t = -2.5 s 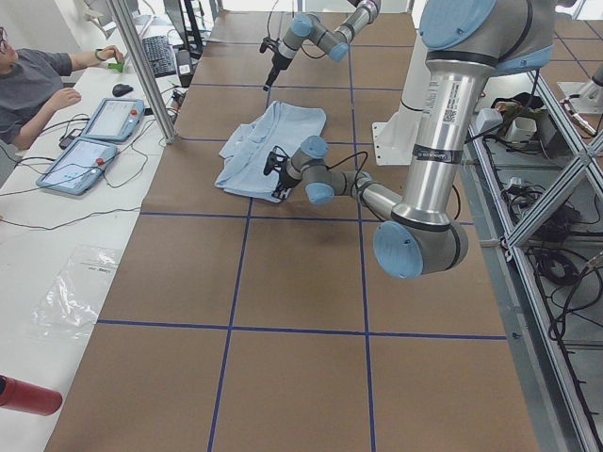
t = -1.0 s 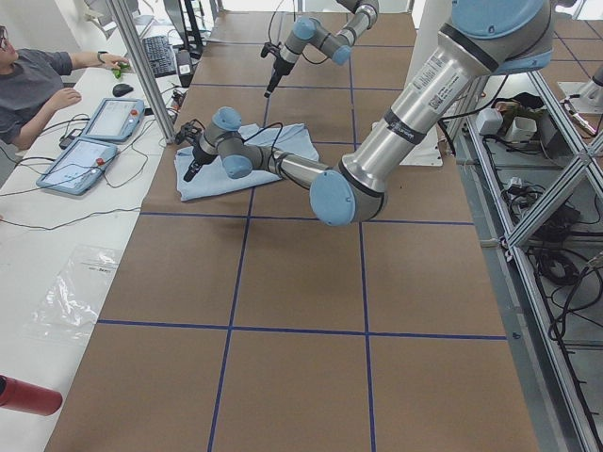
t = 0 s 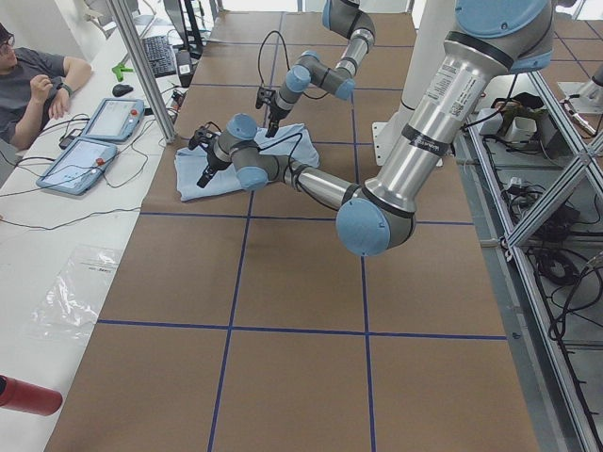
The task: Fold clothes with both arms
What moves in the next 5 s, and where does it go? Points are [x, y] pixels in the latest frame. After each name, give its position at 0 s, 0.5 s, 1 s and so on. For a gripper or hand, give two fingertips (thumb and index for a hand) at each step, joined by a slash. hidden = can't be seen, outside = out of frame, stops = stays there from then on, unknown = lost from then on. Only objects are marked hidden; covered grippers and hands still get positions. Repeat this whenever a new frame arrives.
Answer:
human hand (bare wrist) on the left: [47, 79]/[51, 85] [53, 82]/[57, 89] stops
human hand (wristwatch) on the right: [52, 112]/[58, 119] [56, 111]/[67, 115] [58, 110]/[73, 113] stops
robot's right gripper: [267, 137]/[270, 120] [274, 141]/[273, 122] [276, 143]/[274, 124] [277, 143]/[274, 124] [271, 137]/[268, 117] [263, 126]/[259, 106] [272, 133]/[269, 114] [284, 137]/[281, 122] [289, 135]/[286, 125] [293, 136]/[290, 127] [294, 136]/[291, 128]

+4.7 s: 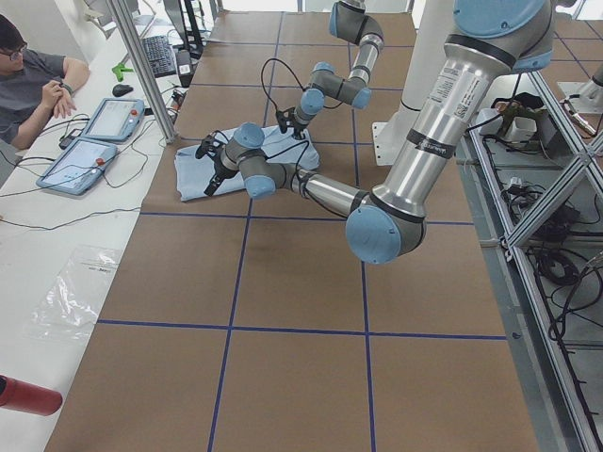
robot's left gripper: [207, 193]/[219, 176] [207, 194]/[219, 176] [208, 193]/[220, 176] [210, 194]/[221, 176] [211, 194]/[222, 176] [211, 194]/[222, 176] [211, 195]/[222, 177] [212, 198]/[223, 179] [212, 198]/[223, 180] [212, 197]/[223, 178] [223, 178]/[232, 158]
robot's right gripper: [294, 136]/[291, 127] [293, 135]/[291, 129] [291, 126]/[291, 126] [285, 112]/[285, 112] [276, 116]/[274, 105] [266, 122]/[265, 105] [255, 132]/[253, 114] [249, 137]/[248, 118] [243, 131]/[242, 112] [229, 105]/[227, 86] [232, 95]/[230, 77]

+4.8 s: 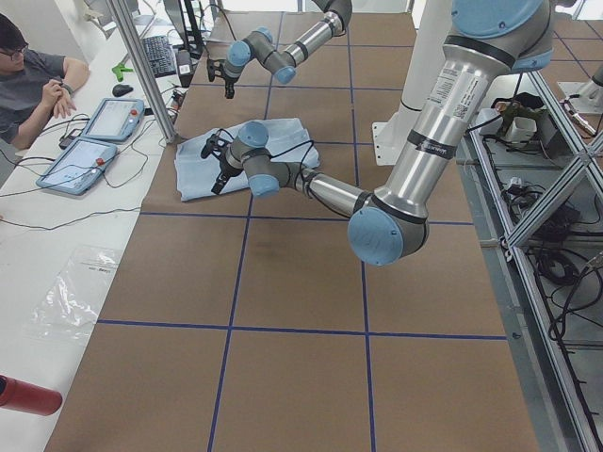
robot's left gripper: [216, 187]/[226, 169] [242, 164]/[248, 142] [283, 157]/[281, 137] [305, 167]/[298, 150] [313, 172]/[306, 158] [315, 169]/[309, 156] [314, 169]/[309, 159] [312, 164]/[311, 162] stops
robot's right gripper: [229, 96]/[227, 77] [242, 92]/[241, 77] [258, 87]/[261, 75] [263, 89]/[267, 81] [263, 90]/[268, 83] [264, 92]/[268, 84] [265, 93]/[269, 85] [266, 93]/[270, 85] [273, 101]/[281, 95] [291, 119]/[301, 114] [301, 129]/[312, 123]

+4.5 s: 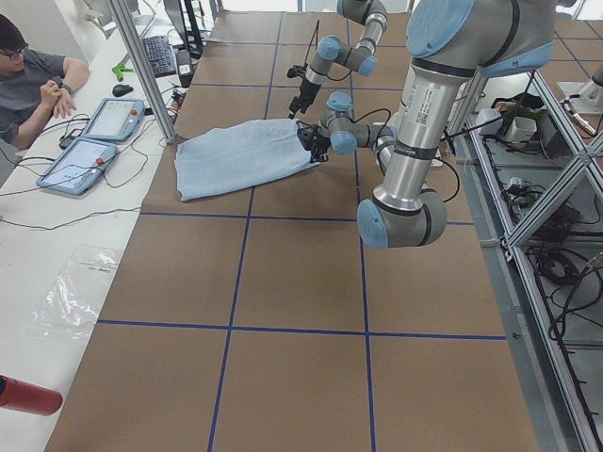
robot's left gripper: [311, 162]/[311, 162] [311, 162]/[311, 162] [311, 162]/[311, 162] [311, 162]/[311, 162] [311, 163]/[311, 162] [311, 162]/[311, 162] [311, 163]/[311, 163] [312, 163]/[312, 163] [312, 163]/[312, 163] [312, 163]/[312, 163] [314, 149]/[314, 149]
robot's right gripper: [292, 121]/[303, 115] [301, 129]/[312, 124] [300, 135]/[311, 130] [301, 135]/[309, 132] [302, 134]/[307, 133] [303, 133]/[305, 132] [301, 133]/[307, 130] [301, 133]/[307, 130] [300, 135]/[306, 132] [301, 133]/[301, 133] [299, 122]/[299, 122]

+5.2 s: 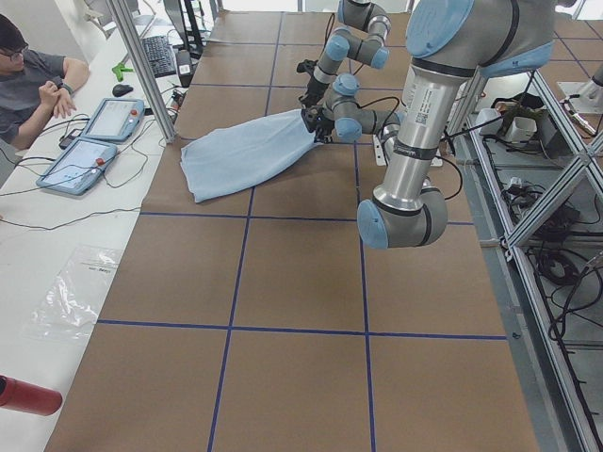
light blue shirt: [248, 155] [271, 148] [284, 144] [280, 147] [276, 150] [273, 151] [271, 151] stops
robot's left gripper: [317, 138]/[317, 138] [333, 111]/[333, 111] [335, 115]/[335, 115] [309, 132]/[309, 132] [278, 140]/[278, 140] [255, 148]/[255, 148] [246, 163]/[246, 163] [242, 169]/[242, 169] [242, 169]/[244, 154] [260, 164]/[268, 146] [257, 182]/[271, 166]
robot's right gripper: [308, 110]/[308, 110] [338, 92]/[338, 92] [335, 92]/[335, 92] [309, 99]/[309, 99] [277, 110]/[277, 110] [257, 115]/[257, 115] [248, 123]/[248, 123] [244, 128]/[244, 128] [234, 126]/[241, 119] [239, 95]/[246, 82] [250, 40]/[250, 28]

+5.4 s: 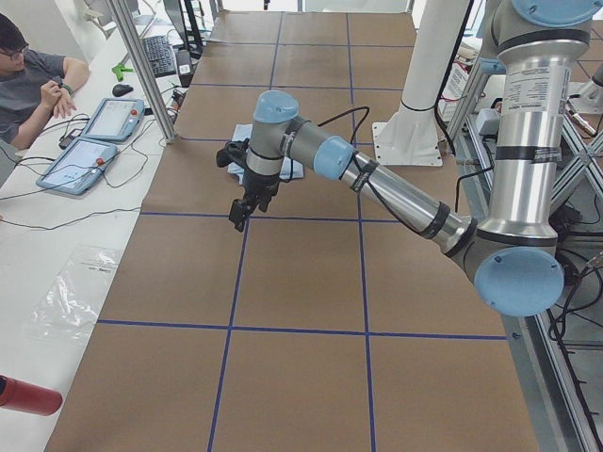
robot's left gripper: [241, 226]/[262, 209] [242, 306]/[262, 278] [250, 327]/[267, 295] [273, 324]/[285, 290] stops
robot's right gripper: [265, 13]/[262, 3] [295, 8]/outside [307, 9]/[305, 0] stops

